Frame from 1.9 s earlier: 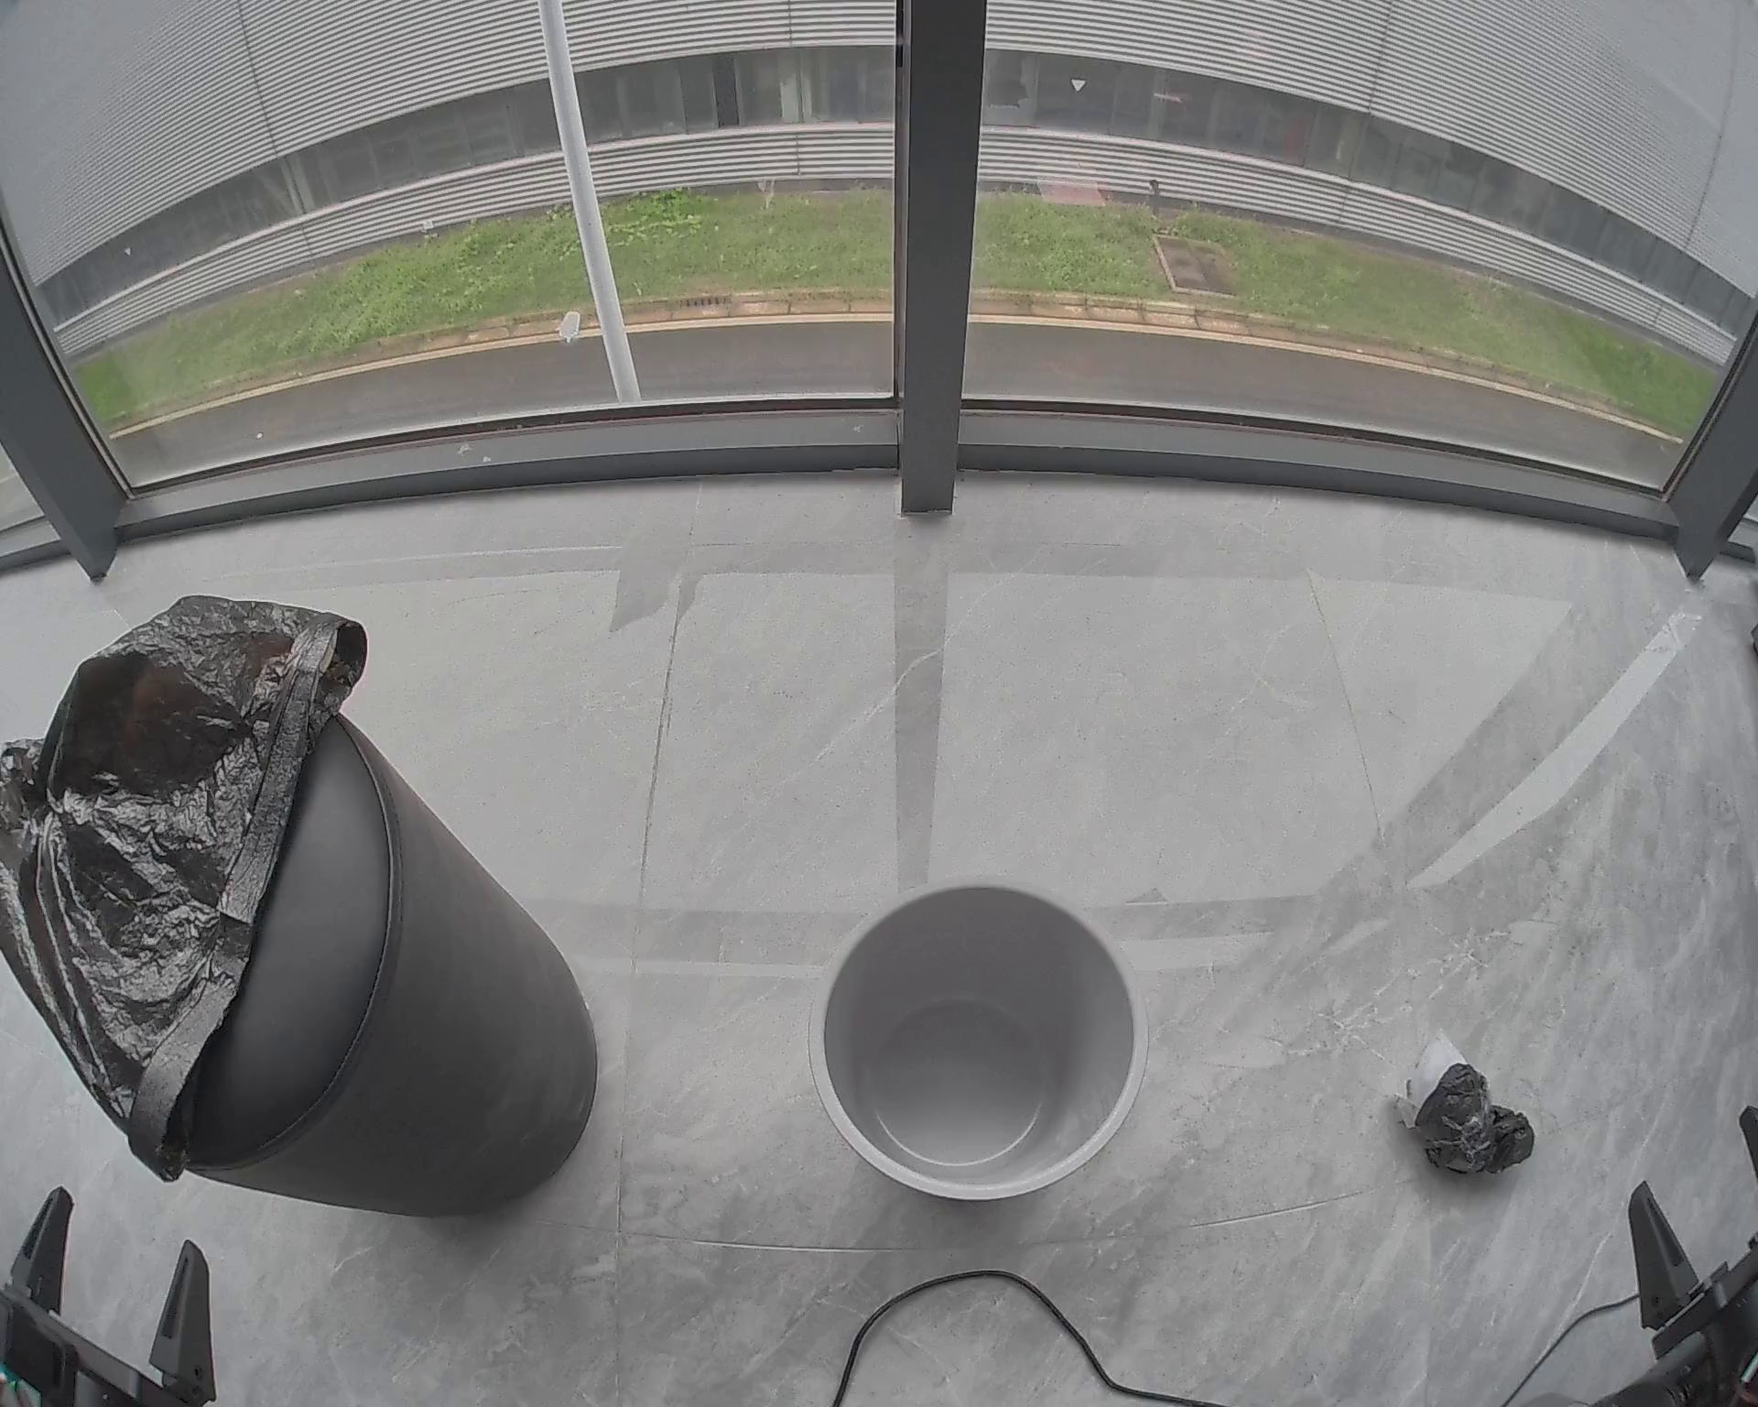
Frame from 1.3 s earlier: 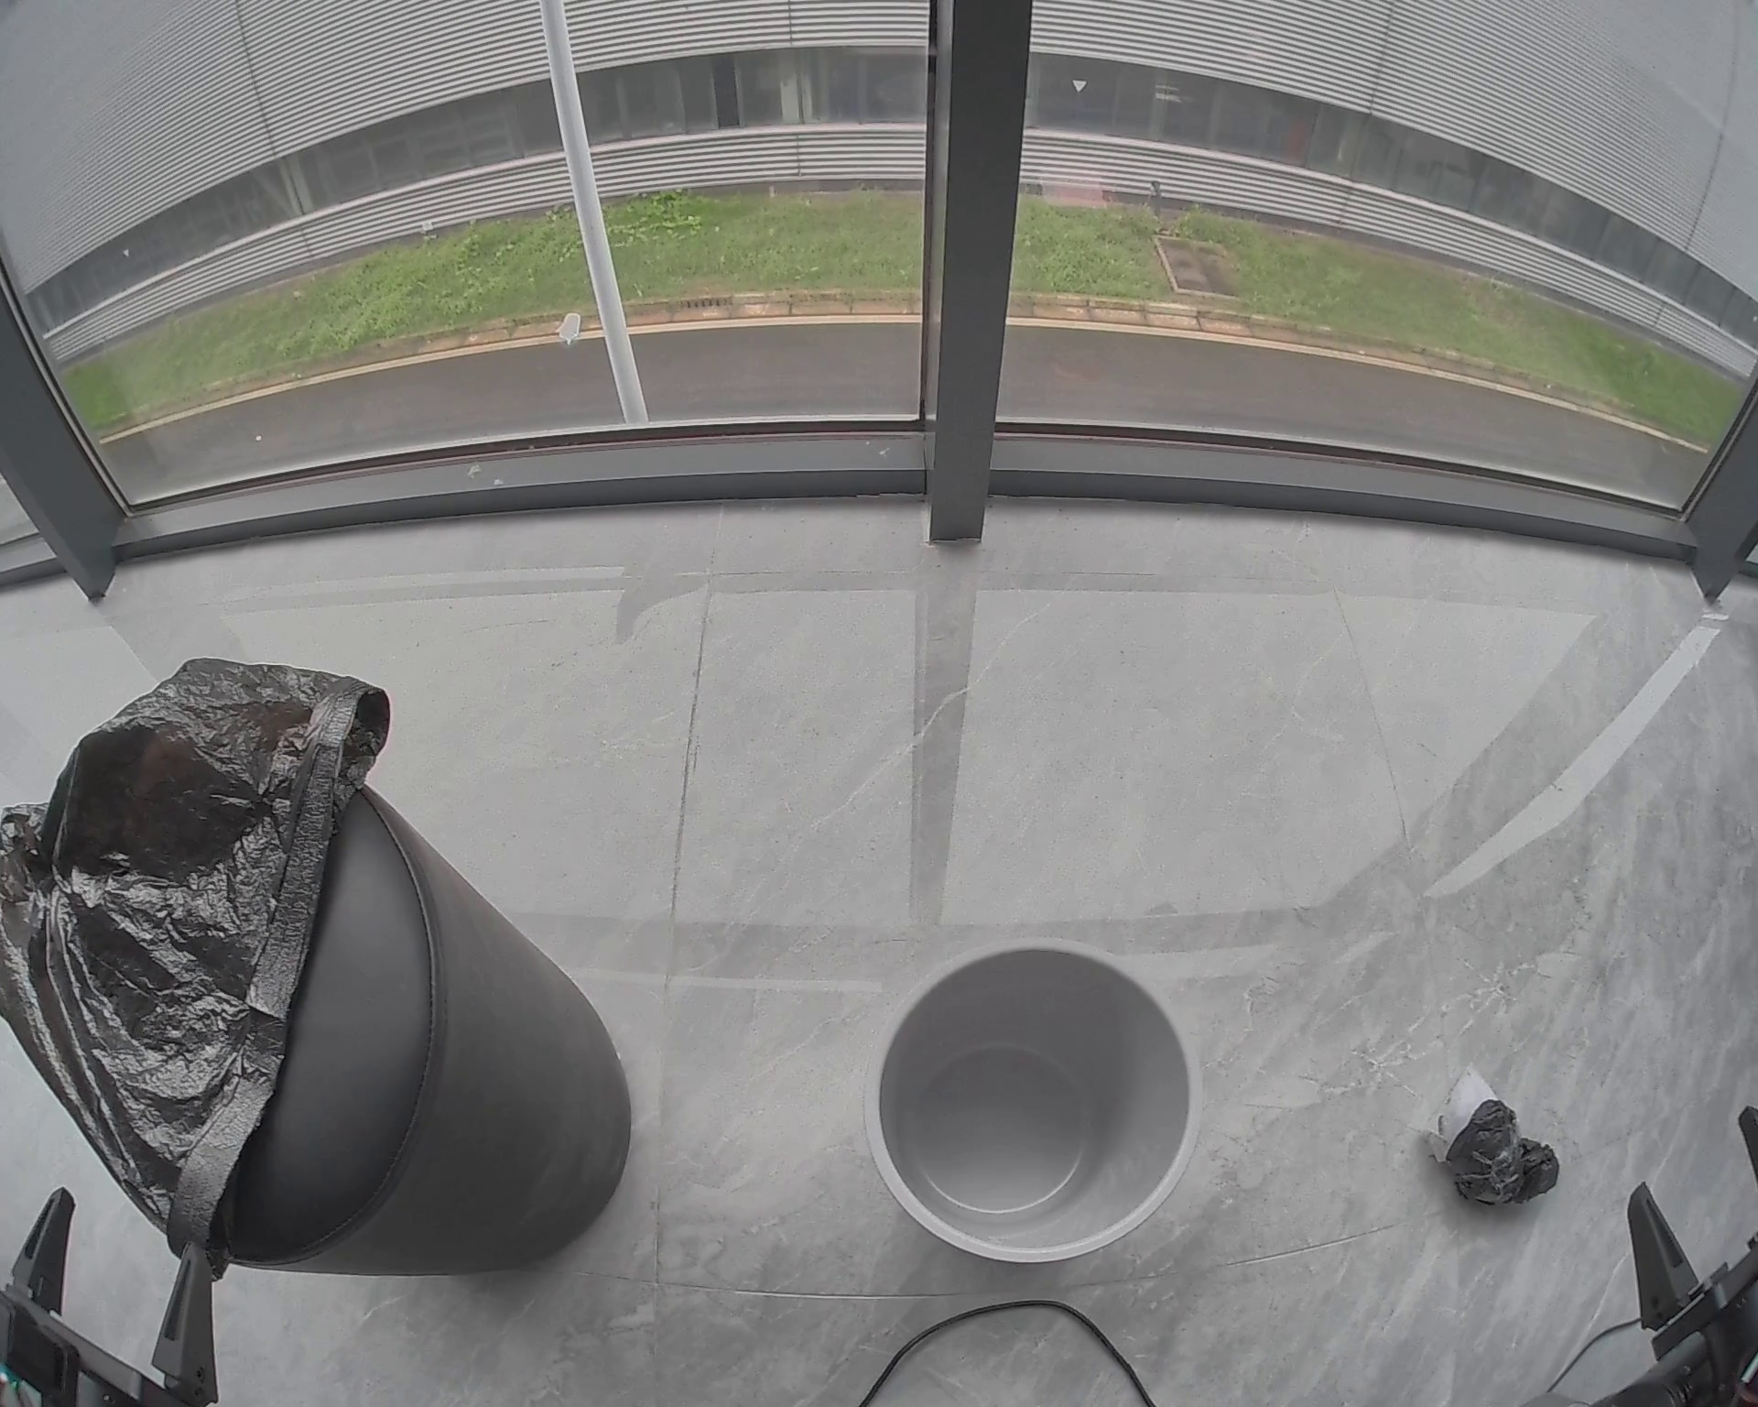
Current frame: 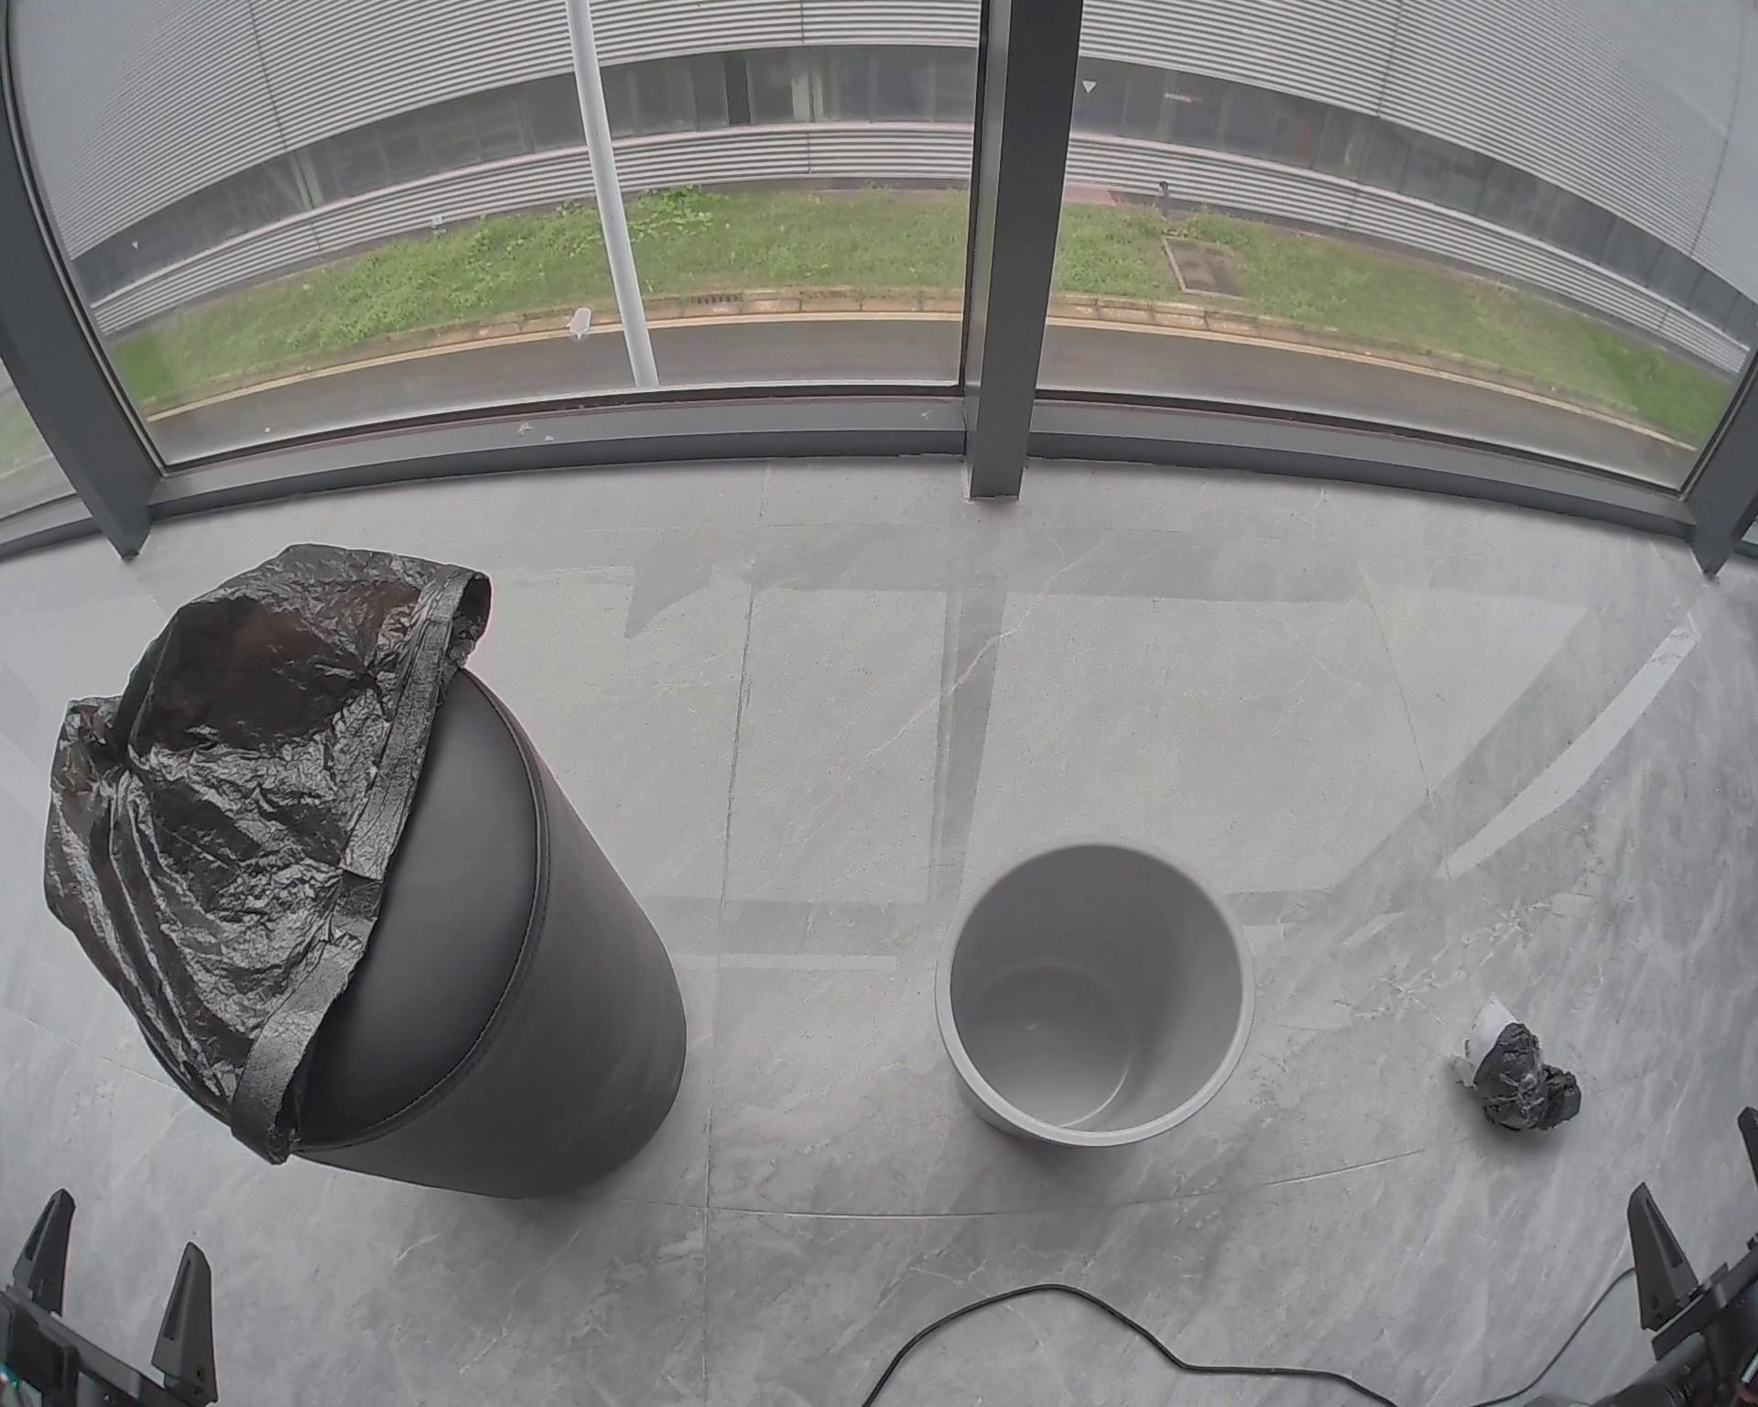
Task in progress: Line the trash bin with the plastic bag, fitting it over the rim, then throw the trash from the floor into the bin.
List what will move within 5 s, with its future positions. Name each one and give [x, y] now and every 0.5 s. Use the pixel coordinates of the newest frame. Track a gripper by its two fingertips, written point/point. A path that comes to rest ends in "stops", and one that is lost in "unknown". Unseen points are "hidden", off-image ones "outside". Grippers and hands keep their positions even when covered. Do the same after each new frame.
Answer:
black plastic bag: [258, 800] [303, 808] [330, 817] stops
robot's left gripper: [73, 1197]/[196, 1251] [84, 1202]/[210, 1263] [79, 1196]/[204, 1257] [21, 1121]/[140, 1194] [253, 1138]/[354, 1244] [244, 1071]/[377, 1189] [314, 1019]/[454, 1137] [296, 1048]/[442, 1164] [294, 1059]/[440, 1172] [303, 1065]/[441, 1170] [363, 1109]/[370, 1115]

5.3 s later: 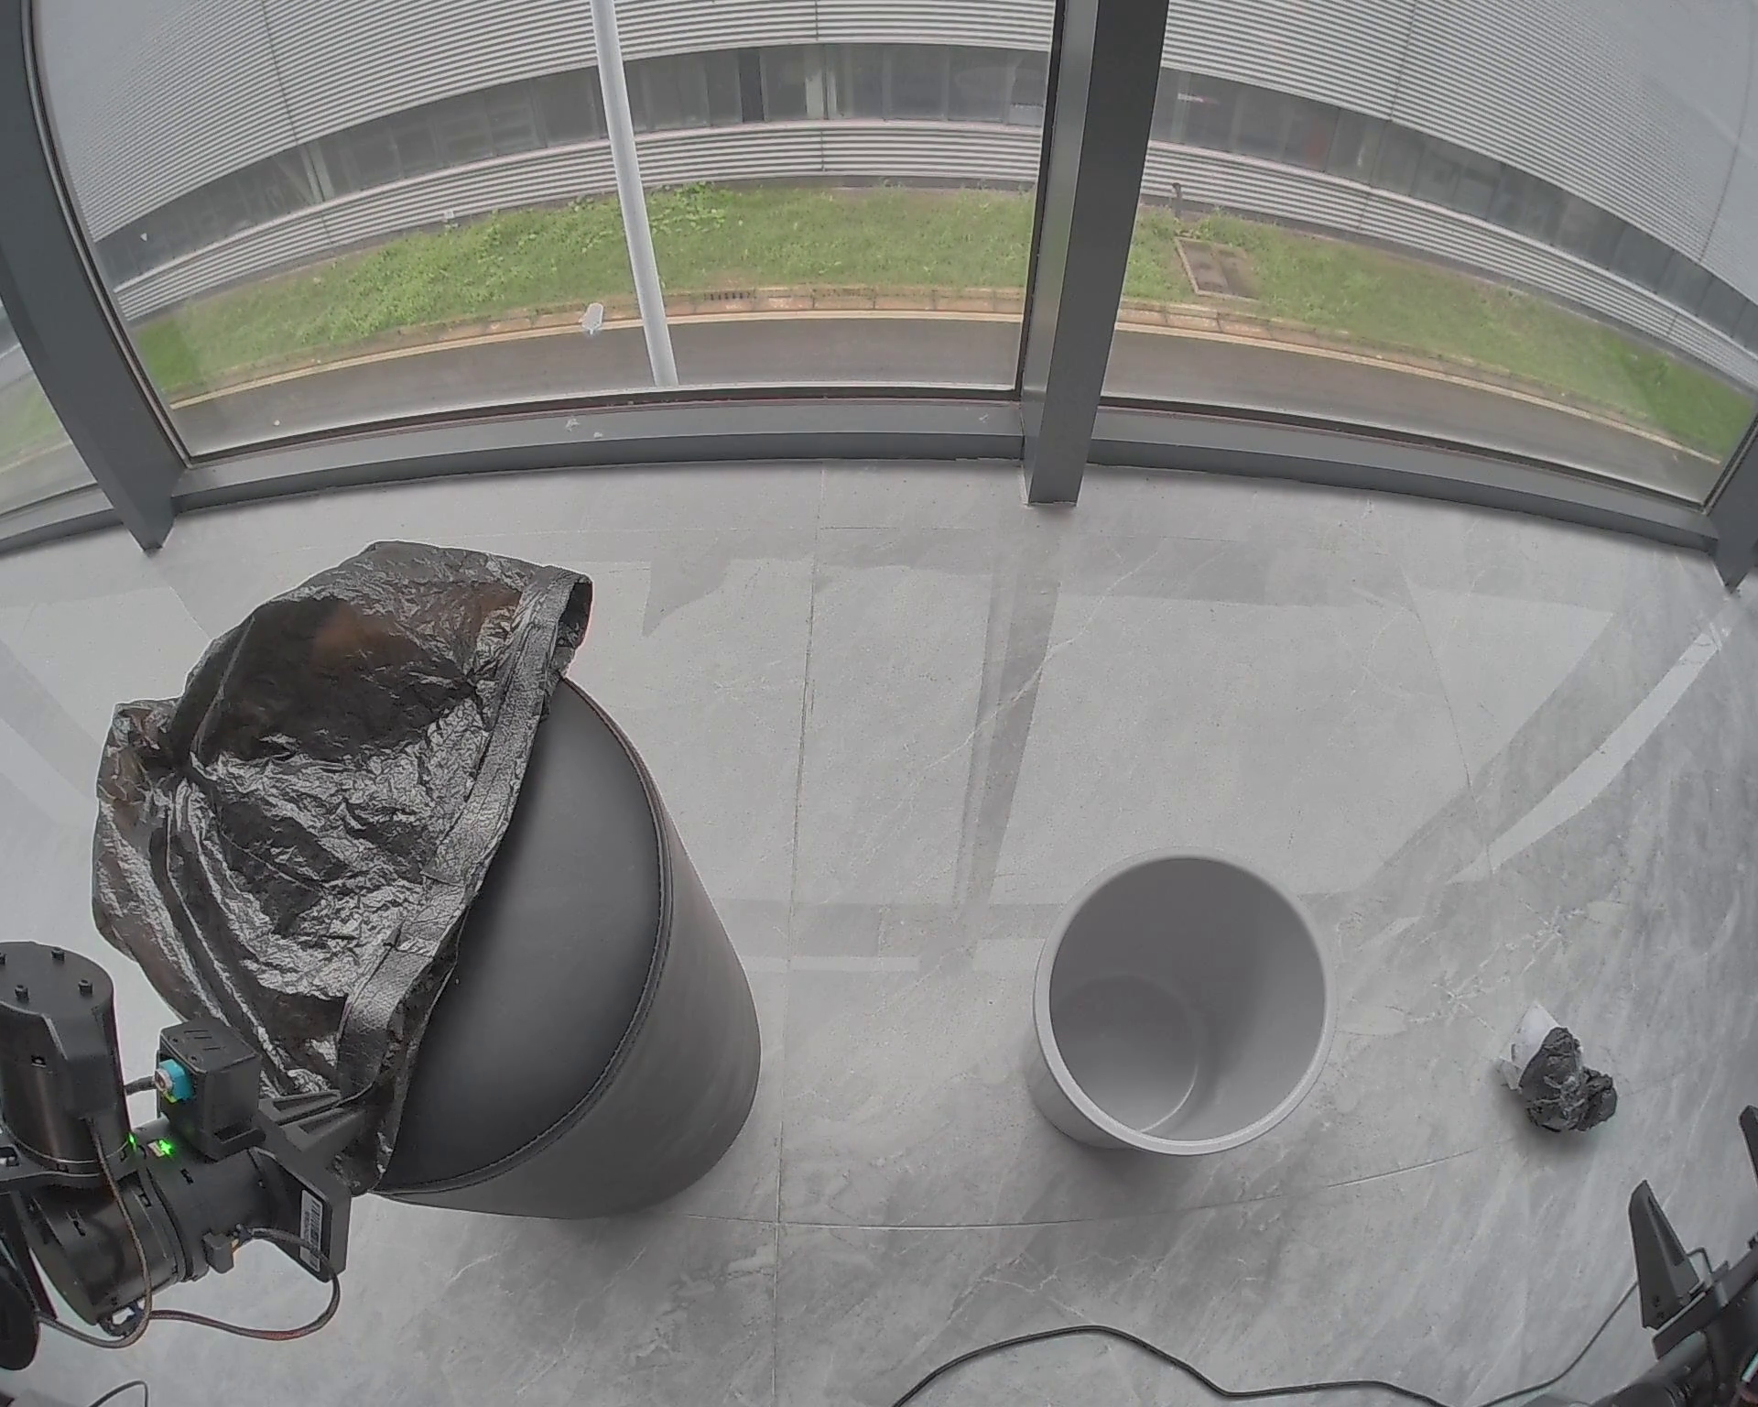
black plastic bag: [327, 816] [325, 777] [334, 681] [331, 573] [336, 526] [343, 494] [383, 439] [445, 368] [453, 420] [526, 440] [600, 459]
robot's left gripper: [355, 1104]/[361, 1109] [285, 987]/[292, 992] [158, 671]/[165, 677] [127, 433]/[134, 438] [152, 394]/[158, 398] [176, 266]/[183, 269] [210, 94]/[217, 95] [288, 68]/[295, 70] [314, 66]/[321, 68] [347, 55]/[355, 57] [405, 115]/[414, 117]
robot's right gripper: [1656, 1181]/[1753, 1112] [1656, 1181]/[1753, 1112] [1653, 1183]/[1750, 1113] [1586, 1251]/[1687, 1136] [1737, 932]/outside [1404, 461]/[1497, 419] [800, 601]/[947, 533] [672, 603]/[839, 535] [662, 576]/[828, 516] [725, 569]/[757, 557] [807, 535]/[816, 532]

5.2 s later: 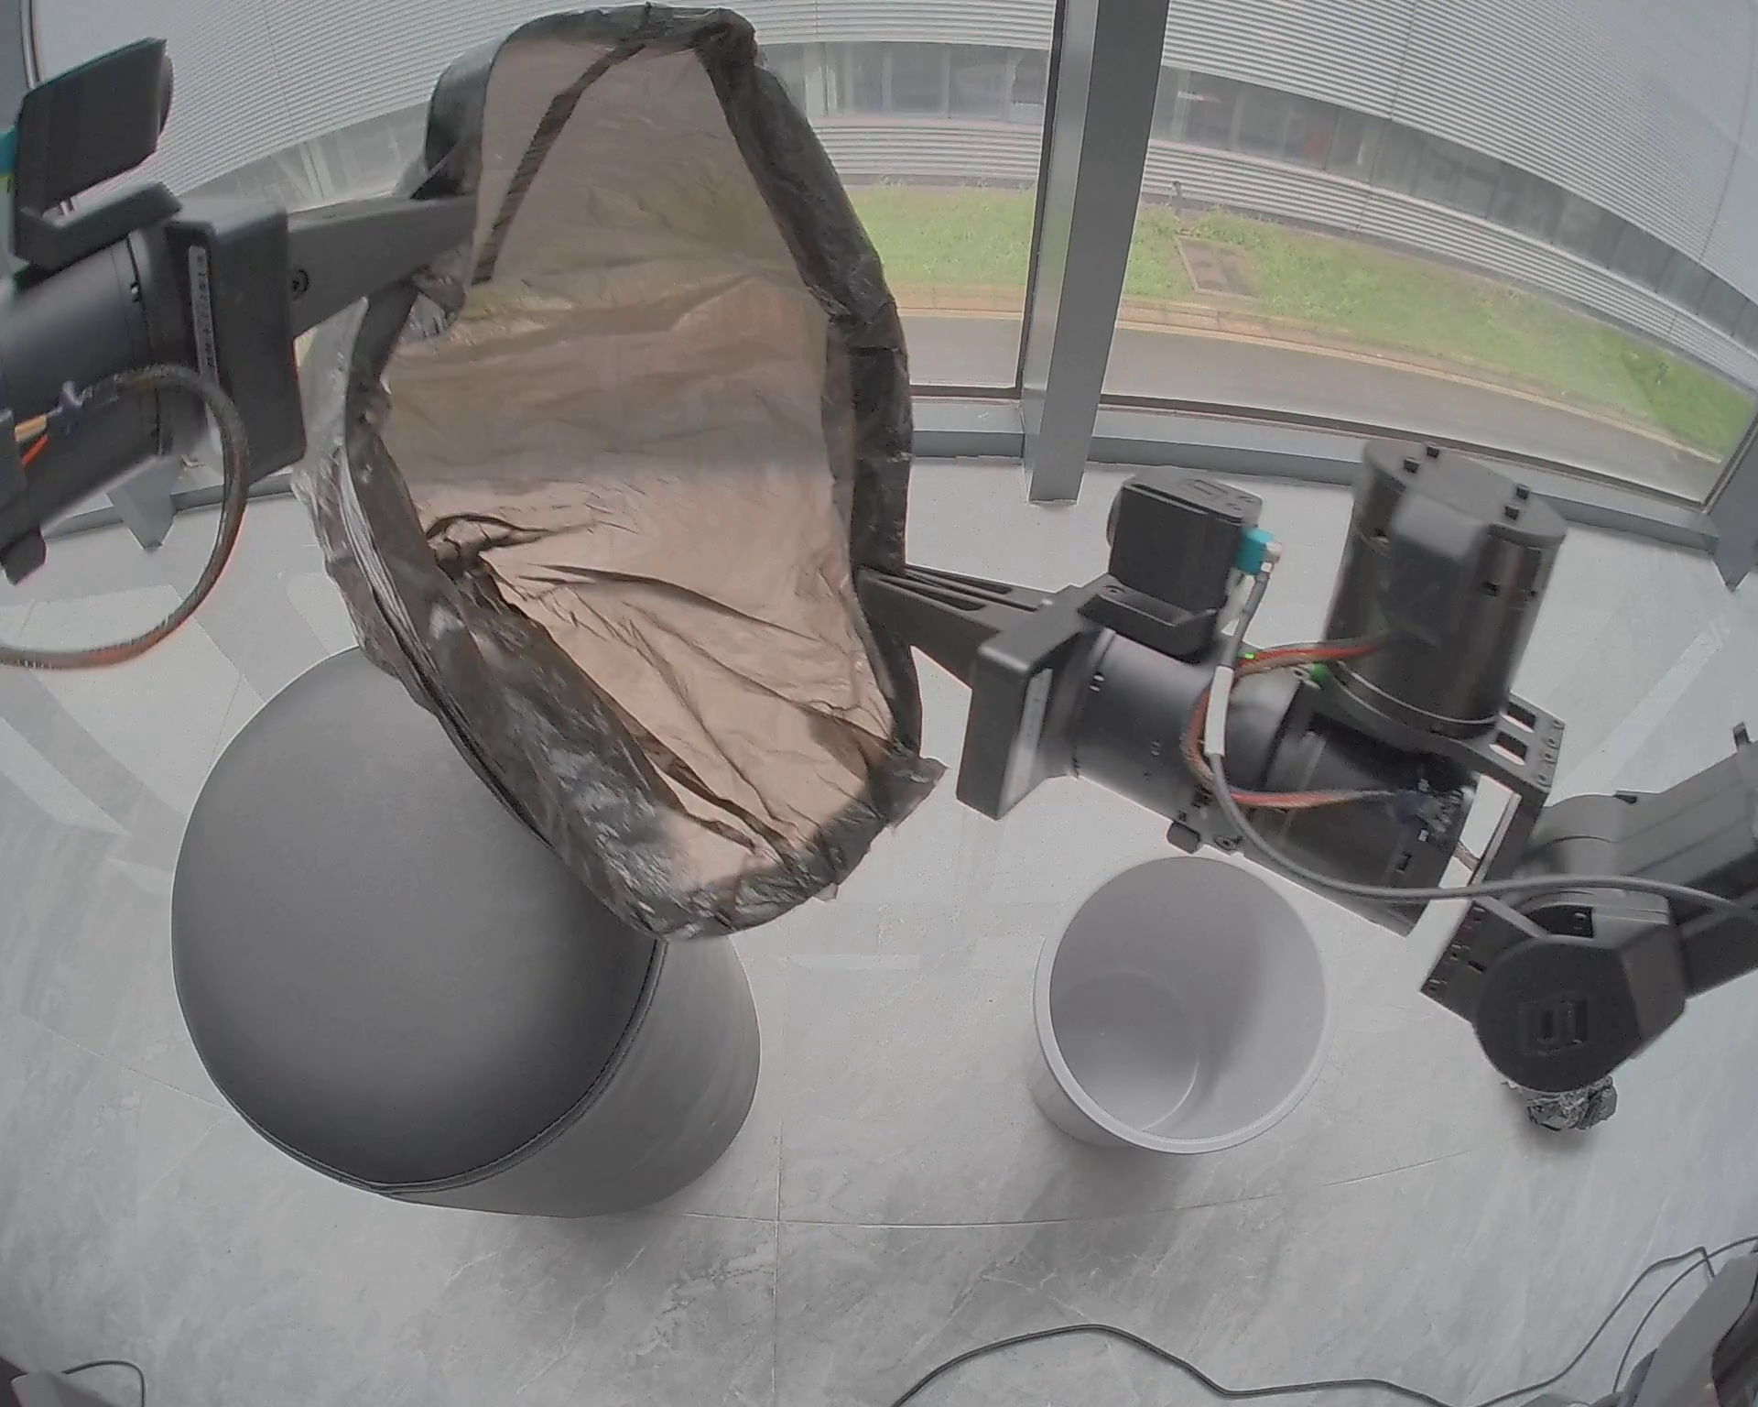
black plastic bag: [629, 467] [789, 574] [855, 675] [823, 699] [854, 620] [884, 541] [867, 498] [850, 455] [832, 412] [905, 472] [977, 532]
robot's left gripper: [459, 197]/[468, 198] [633, 251]/[641, 247] [676, 435]/[683, 433] [703, 464]/[710, 462] [764, 379]/[772, 378] [794, 196]/[801, 192] [852, 128]/[859, 124] [860, 79]/[867, 74] [881, 49]/[889, 44] [930, 29]/[938, 24] [891, 133]/[898, 129]
robot's right gripper: [876, 562]/[885, 558] [1087, 563]/[1095, 559] [1142, 577]/[1149, 572] [1170, 611]/[1176, 606] [1184, 678]/[1190, 673] [1140, 732]/[1264, 668] [1047, 714]/[1179, 655] [969, 741]/[1104, 674] [998, 661]/[1132, 624] [950, 694]/[1067, 650] [1085, 751]/[1091, 748]

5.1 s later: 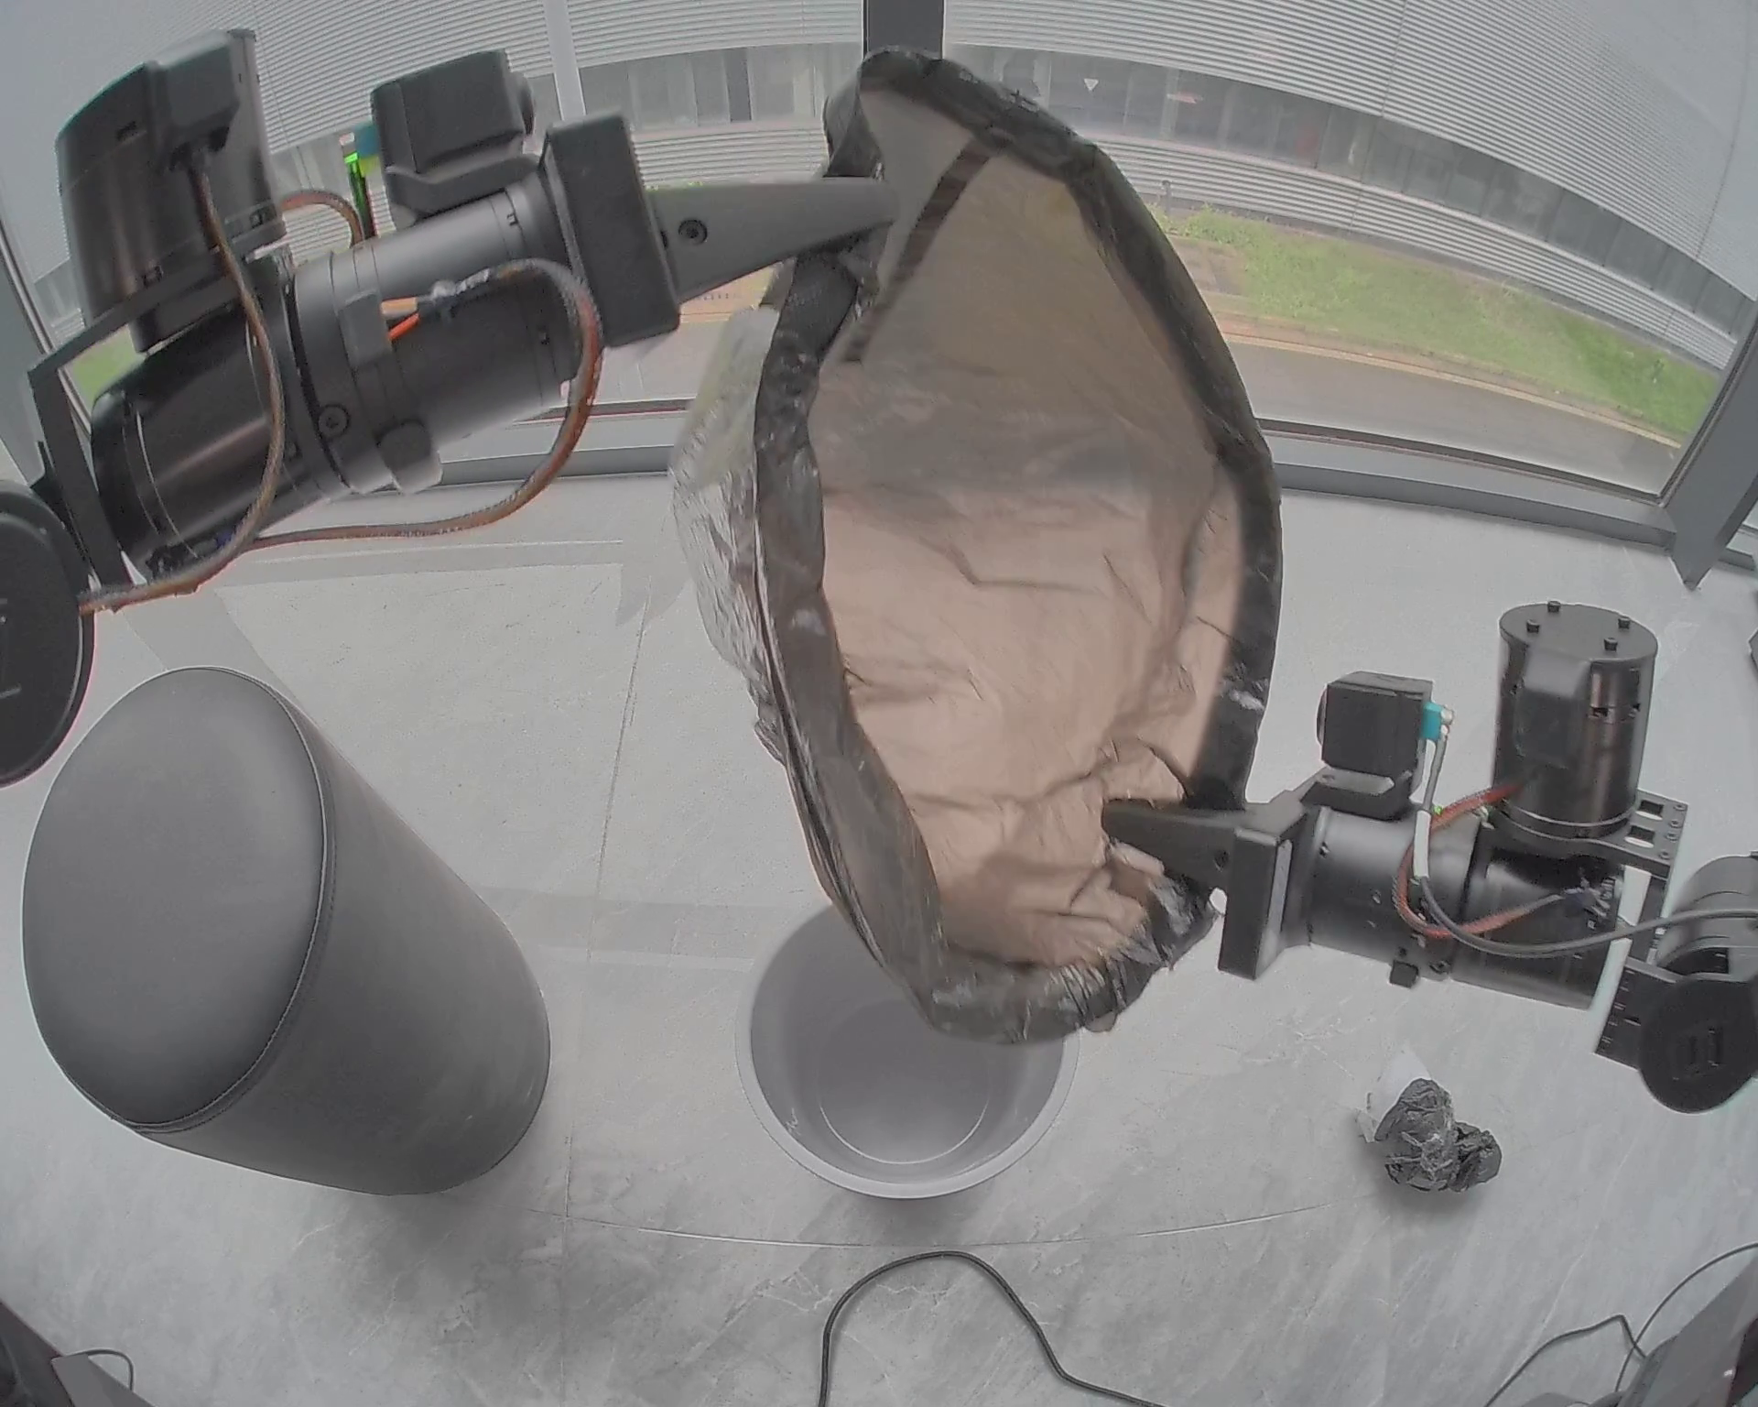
black plastic bag: [992, 544] [1022, 852] [972, 921] [942, 947] [926, 974] [962, 999] [971, 993] [949, 996] [928, 998] [898, 1010] [893, 1028]
robot's left gripper: [882, 195]/[889, 191] [883, 547]/[888, 542] [837, 736]/[840, 734] [828, 866]/[831, 864] [791, 859]/[794, 857] [855, 921]/[858, 919] [834, 903]/[836, 902] [785, 929]/[787, 927] [794, 916]/[798, 916] [755, 938]/[760, 938] [756, 940]/[761, 940]
robot's right gripper: [1116, 804]/[1121, 801] [1135, 1003]/[1140, 1000] [1068, 1007]/[1074, 1004] [1058, 1046]/[1064, 1044] [993, 1017]/[999, 1016] [1082, 1049]/[1087, 1048] [1036, 992]/[1041, 991] [996, 1045]/[1002, 1044] [1036, 1031]/[1040, 1029] [977, 1037]/[982, 1035] [1030, 1036]/[1035, 1034]

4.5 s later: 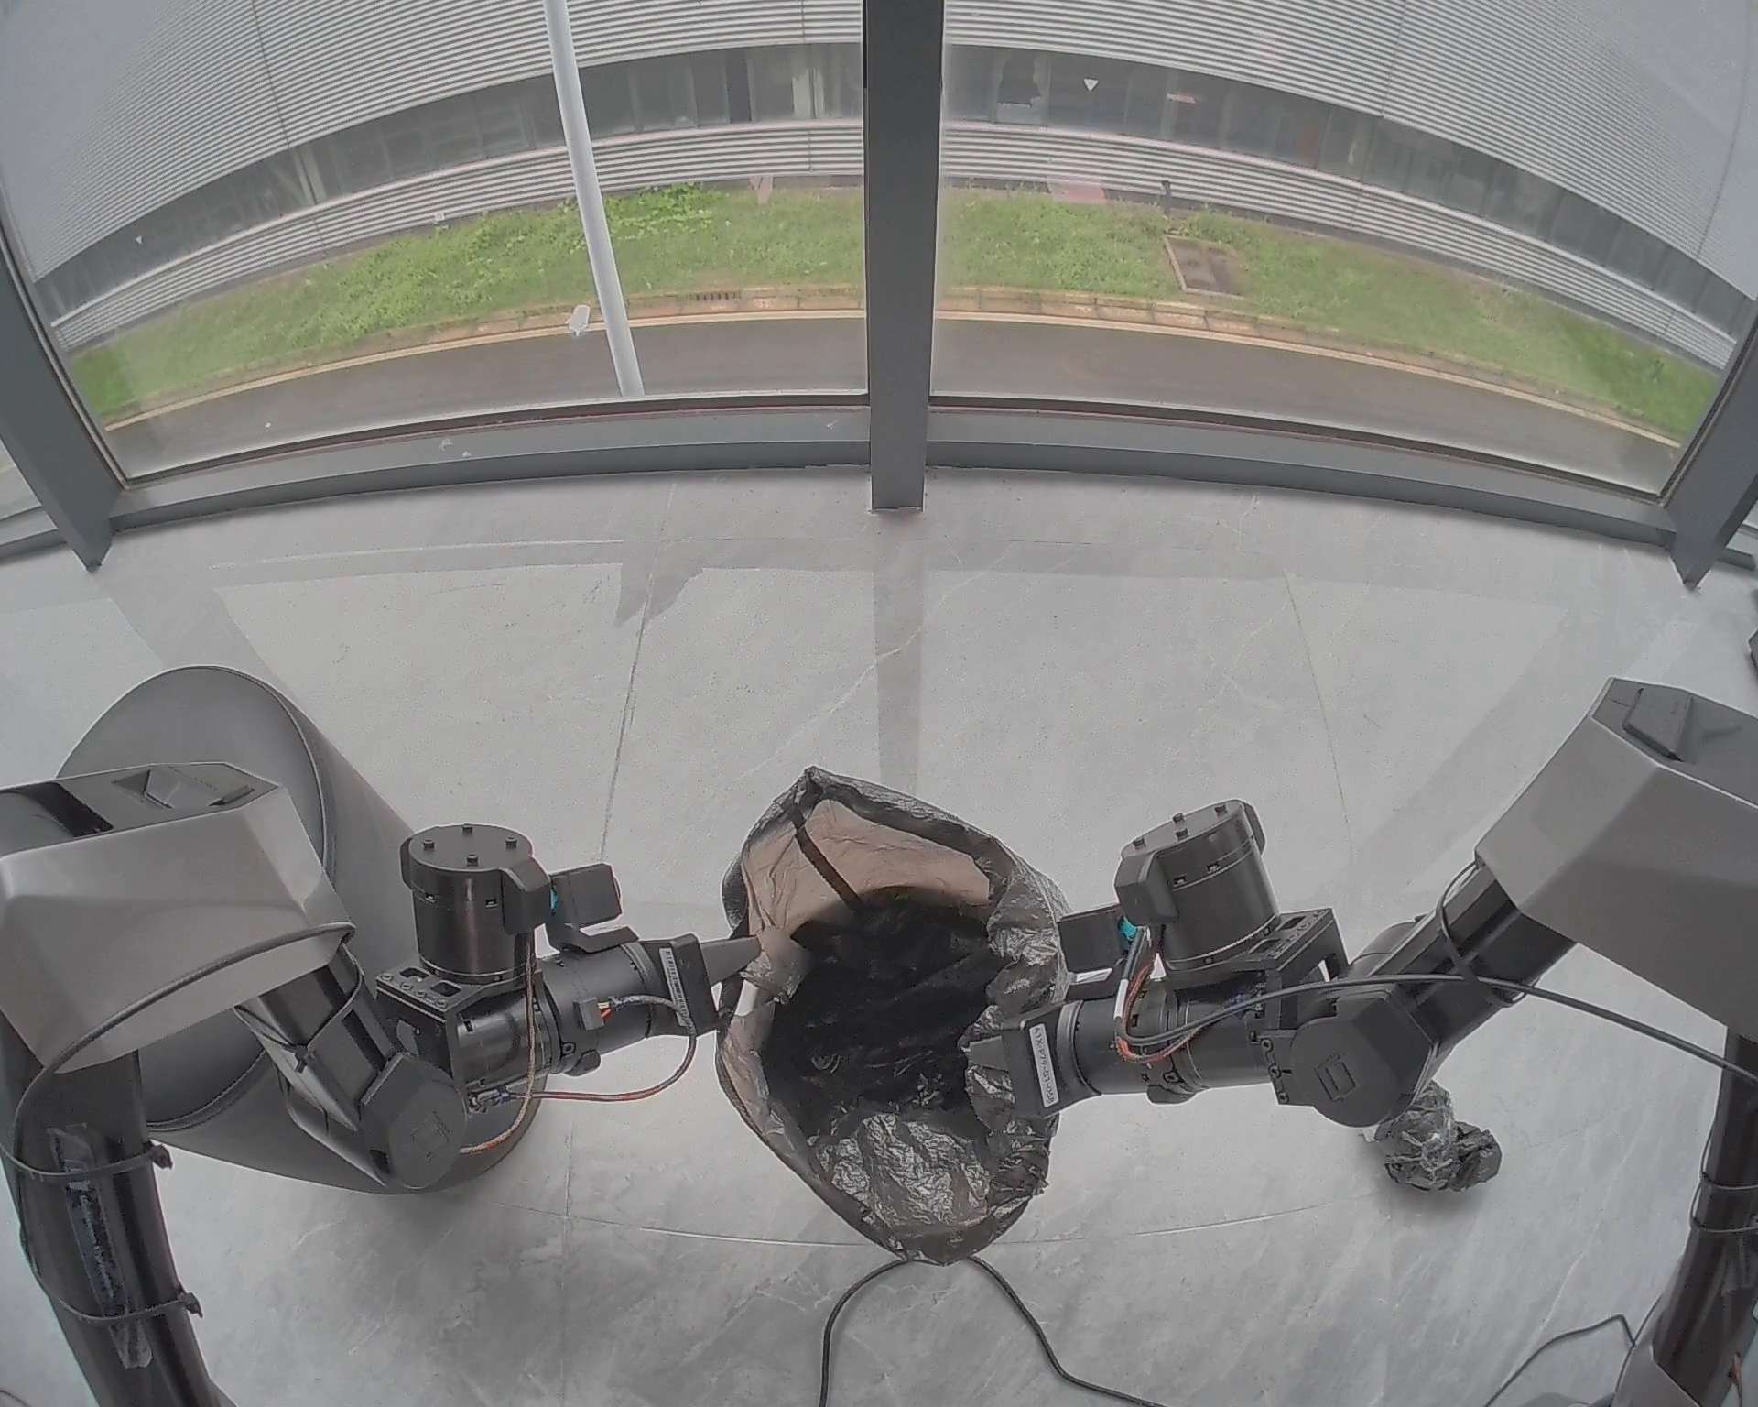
black plastic bag: [896, 1011] [893, 1029] [888, 1050] [904, 1038] [916, 1026] [915, 1029] [910, 1034] [886, 1039] [904, 1035] stops
robot's left gripper: [754, 941]/[758, 941] [754, 943]/[759, 943] [716, 996]/[721, 997] [748, 988]/[753, 989] [753, 986]/[758, 987] [754, 988]/[759, 989] [741, 1017]/[746, 1018] [686, 1007]/[700, 1009] [672, 998]/[776, 1020] [664, 985]/[769, 1005] [654, 993]/[759, 1016]
robot's right gripper: [976, 1038]/[981, 1036] [1033, 1037]/[1038, 1035] [1022, 1058]/[1027, 1056] [1034, 1037]/[1039, 1036] [1067, 1002]/[1074, 1000] [1025, 998]/[1135, 971] [1044, 964]/[1154, 943] [995, 984]/[1109, 955] [999, 972]/[1112, 946] [1016, 868]/[1128, 855] [1025, 882]/[1136, 868]

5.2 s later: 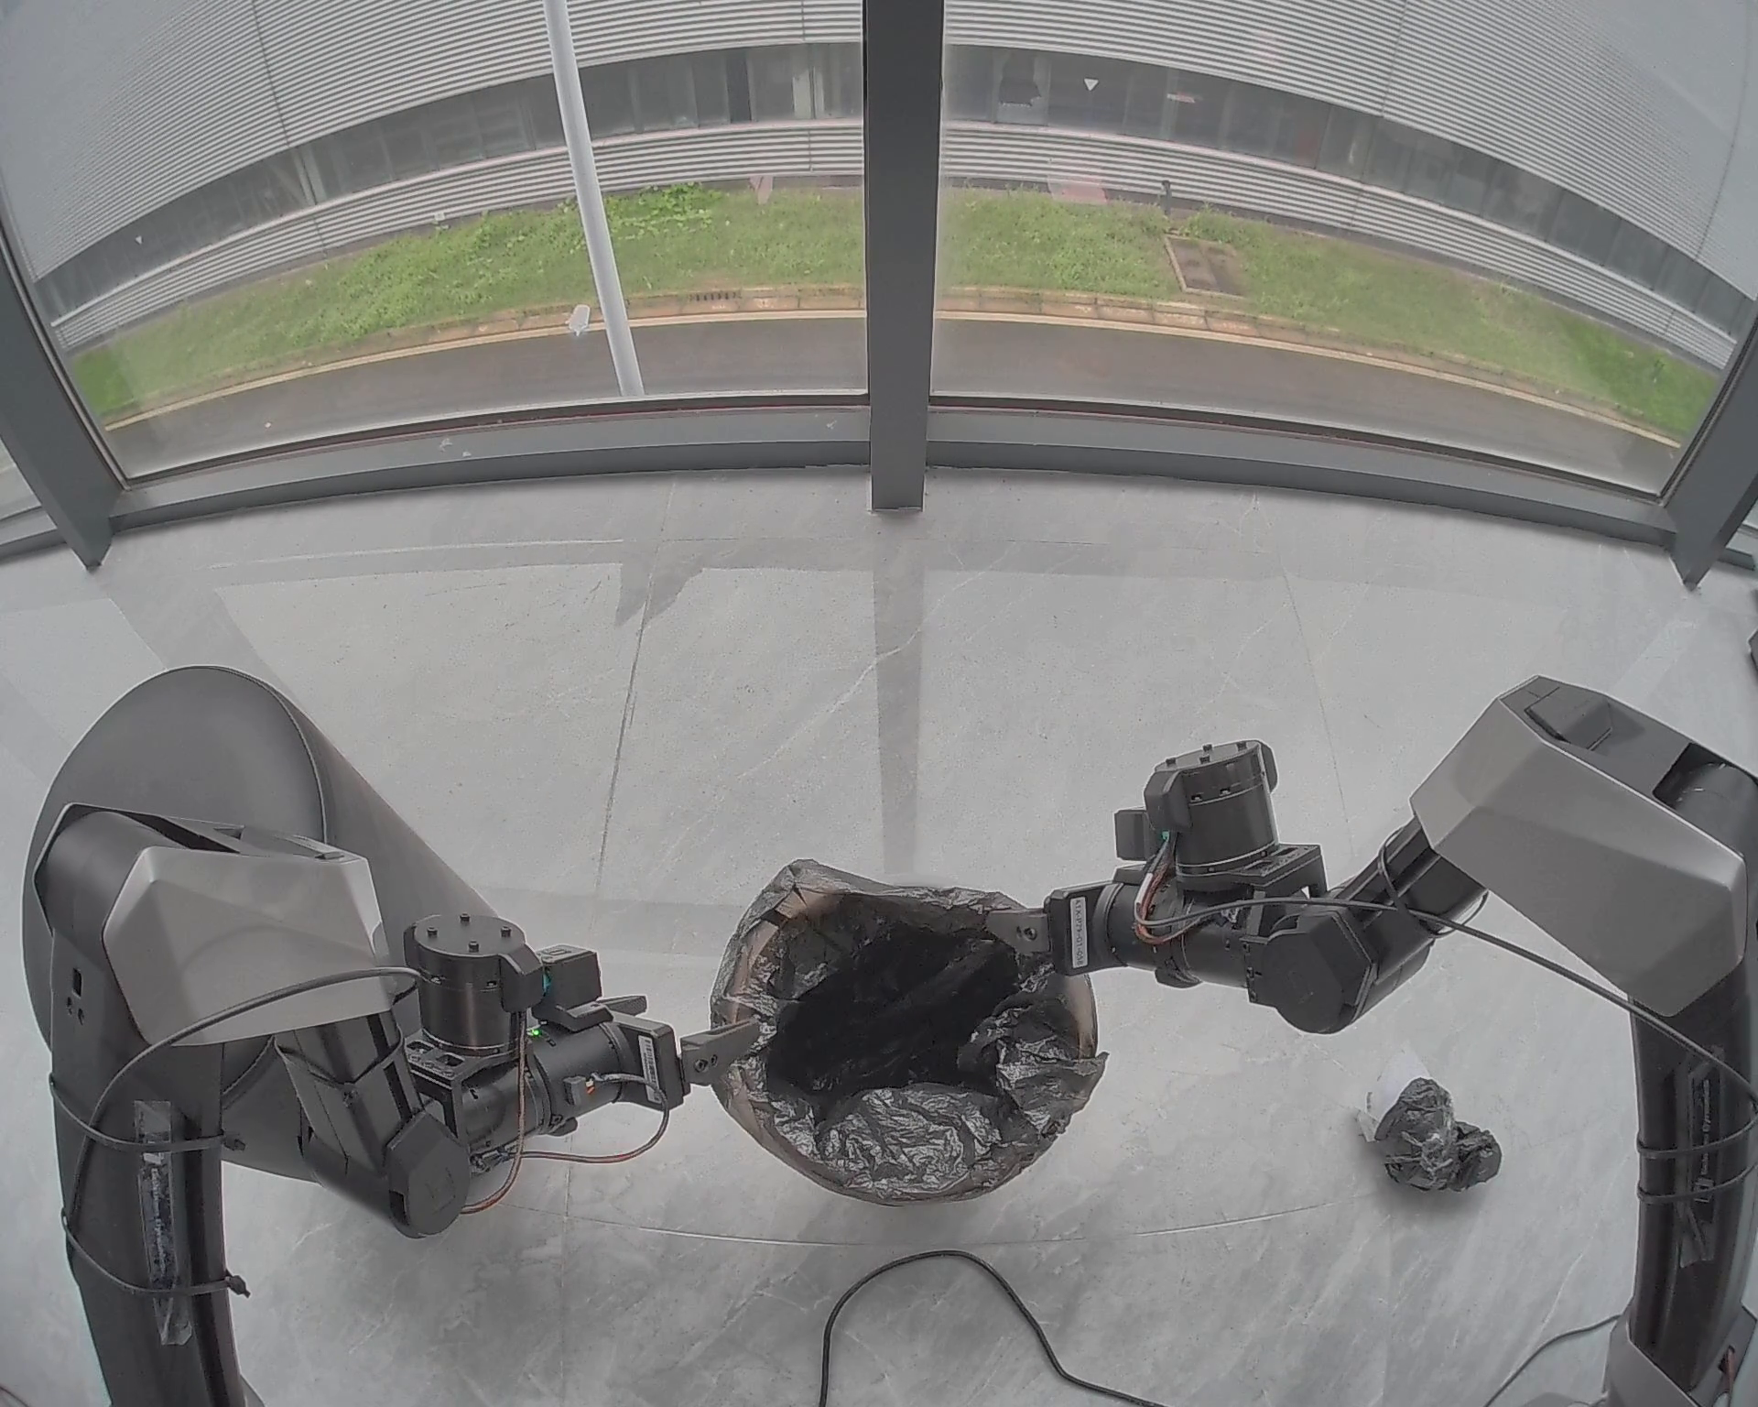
black plastic bag: [906, 1033] [906, 1030] [909, 1029] [913, 1026] [918, 1022] [911, 1027] [912, 1031] [915, 1034] [915, 1029] [912, 983] [904, 893]
robot's left gripper: [650, 999]/[756, 1021] [644, 1010]/[748, 1032] [631, 1010]/[736, 1031] [632, 1015]/[735, 1037] [631, 1017]/[734, 1039] [620, 1024]/[723, 1045] [618, 1000]/[722, 1021] [616, 991]/[720, 1012] [620, 994]/[722, 1010] [635, 1007]/[738, 1020] [638, 1004]/[742, 1019]
robot's right gripper: [997, 908]/[1109, 889] [980, 967]/[1088, 918] [1026, 922]/[1031, 919] [1031, 877]/[1036, 875] [1040, 883]/[1045, 881] [1014, 884]/[1065, 863] [996, 882]/[1102, 838] [1061, 911]/[1165, 872] [1036, 913]/[1144, 867] [1012, 988]/[1122, 928] [956, 944]/[1019, 908]

